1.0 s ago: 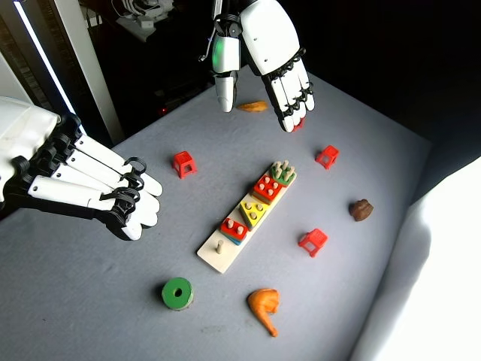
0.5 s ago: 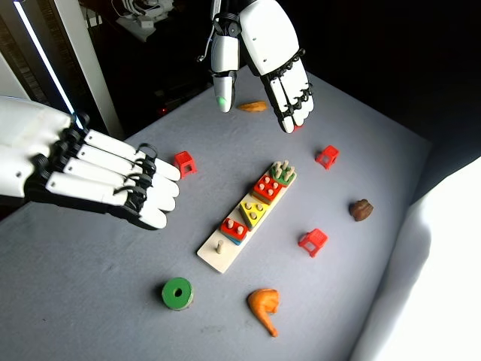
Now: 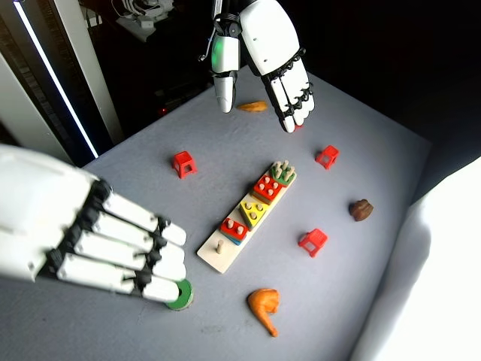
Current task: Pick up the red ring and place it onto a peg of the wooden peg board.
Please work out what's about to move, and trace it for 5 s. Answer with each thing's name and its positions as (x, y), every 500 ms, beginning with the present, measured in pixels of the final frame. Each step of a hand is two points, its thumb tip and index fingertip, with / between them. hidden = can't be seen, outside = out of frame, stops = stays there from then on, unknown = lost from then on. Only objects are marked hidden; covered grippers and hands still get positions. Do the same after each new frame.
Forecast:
green ring stack: (177, 293) (177, 293) (177, 293) hidden hidden hidden (171, 269) hidden hidden hidden hidden
left robot hand: (150, 277)/(183, 236) (144, 247)/(197, 296) (162, 279)/(212, 323) (167, 280)/(211, 312) (165, 280)/(200, 307) (162, 278)/(191, 298) (158, 269)/(209, 297) (163, 259)/(209, 275) (161, 261)/(198, 278) (163, 260)/(191, 274) (168, 258)/(196, 270)

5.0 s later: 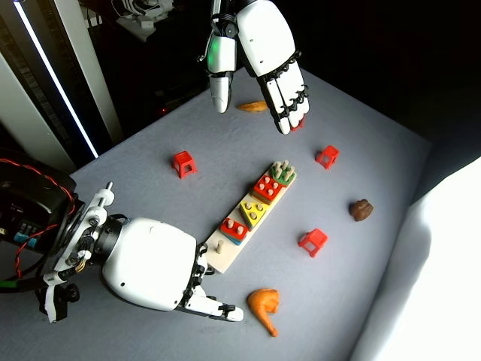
left robot hand: (168, 258)/(197, 269) (203, 239)/(231, 248) (222, 222)/(249, 228) (218, 224)/(246, 228) (212, 228)/(241, 230) (214, 226)/(242, 229) (208, 235)/(238, 237) (204, 240)/(245, 247) (175, 258)/(216, 244) (125, 279)/(161, 238) (95, 284)/(135, 235)

